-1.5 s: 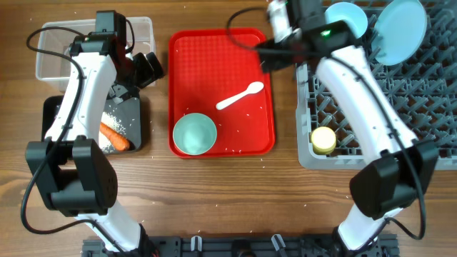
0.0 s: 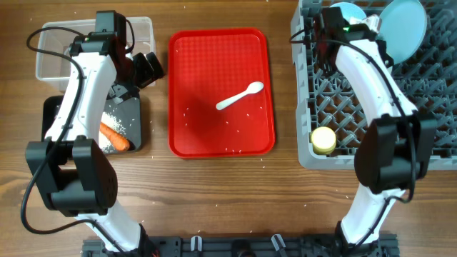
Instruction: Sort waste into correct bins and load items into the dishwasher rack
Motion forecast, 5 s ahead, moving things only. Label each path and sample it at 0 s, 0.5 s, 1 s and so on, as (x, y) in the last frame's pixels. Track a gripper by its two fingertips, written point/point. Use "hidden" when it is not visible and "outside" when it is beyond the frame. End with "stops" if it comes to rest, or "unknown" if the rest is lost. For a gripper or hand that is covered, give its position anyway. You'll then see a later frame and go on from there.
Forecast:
light blue bowl: (346, 21) (345, 22) (343, 23) (341, 26) hidden (360, 28) hidden (331, 43) stops
white plastic spoon: (241, 95) (241, 95) (241, 95) (241, 95) (241, 95) (241, 95) (241, 95) (240, 93) (242, 96) (248, 104) (360, 102)
robot's right gripper: (392, 62)/(392, 62) (348, 76)/(363, 69) (347, 17)/(375, 23) (353, 36)/(354, 37) (374, 24)/(375, 24) (361, 36)/(377, 32) (266, 59)/(300, 49) (239, 99)/(257, 102) (243, 77)/(248, 77) (244, 97)/(245, 97) (371, 68)/(393, 68)

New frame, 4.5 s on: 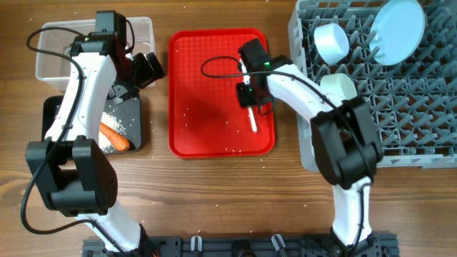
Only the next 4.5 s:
white plastic spoon: (248, 105) (368, 101) (337, 134) stops
robot's left gripper: (132, 95)/(162, 77) (132, 90)/(162, 72) (95, 92)/(134, 71) (76, 126)/(120, 101) (104, 135)/(141, 130) (106, 140)/(142, 134) stops
robot's right gripper: (248, 101)/(249, 101) (368, 68)/(398, 68) (341, 55)/(377, 50) (340, 54)/(376, 49) (339, 53)/(375, 48) (339, 53)/(375, 48) (307, 37)/(348, 17) (308, 138)/(347, 126) stops

